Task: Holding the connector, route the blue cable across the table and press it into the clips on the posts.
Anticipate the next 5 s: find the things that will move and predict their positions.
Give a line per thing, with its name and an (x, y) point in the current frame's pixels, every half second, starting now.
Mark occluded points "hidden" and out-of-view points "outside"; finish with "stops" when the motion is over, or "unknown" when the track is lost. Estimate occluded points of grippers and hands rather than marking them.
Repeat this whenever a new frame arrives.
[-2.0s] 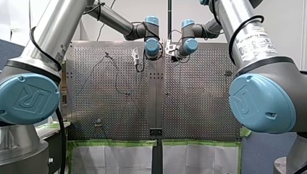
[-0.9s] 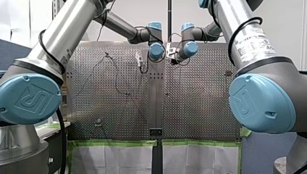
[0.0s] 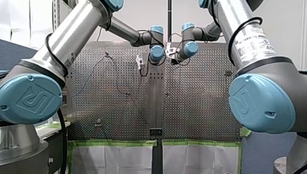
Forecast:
blue cable with connector: (118, 86) (118, 86) (119, 86) (119, 87) (120, 88) (122, 89) (124, 91) (125, 91) (126, 92) stops
robot's left gripper: (155, 60) (154, 62) (154, 59) (156, 66) (156, 75) (156, 88) (160, 90) (161, 94) (162, 96) (160, 94) (158, 97)
robot's right gripper: (173, 61) (172, 61) (172, 58) (173, 60) (176, 68) (178, 78) (181, 87) (183, 93) (184, 94) (187, 92) (190, 91)

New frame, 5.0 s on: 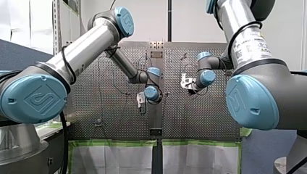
robot's left gripper: (158, 97) (159, 94) (159, 96) (159, 91) (159, 94) (164, 96) (169, 93) (175, 86) (179, 93) (179, 88) (180, 94)

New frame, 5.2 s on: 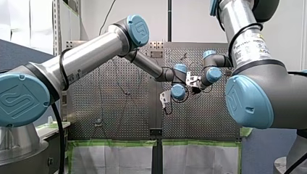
blue cable with connector: (130, 92) (130, 92) (130, 92) (130, 91) (131, 90) (131, 89) (133, 87) stops
robot's left gripper: (180, 95) (180, 95) (181, 94) (180, 86) (181, 75) (180, 67) (179, 60) (179, 56) (178, 56) (176, 61) (177, 62)
robot's right gripper: (193, 91) (193, 91) (193, 91) (193, 81) (193, 69) (192, 62) (194, 54) (195, 53) (196, 54) (198, 56) (199, 56)

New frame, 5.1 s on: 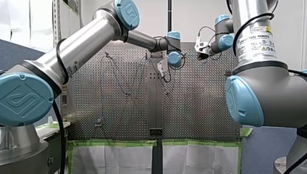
robot's left gripper: (177, 62) (177, 63) (179, 57) (181, 53) (178, 45) (173, 35) (168, 25) (167, 39) (169, 64) (166, 75) (162, 81)

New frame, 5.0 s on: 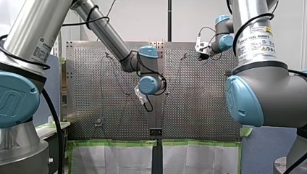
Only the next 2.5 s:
robot's left gripper: (162, 81) (158, 87) (152, 93) stops

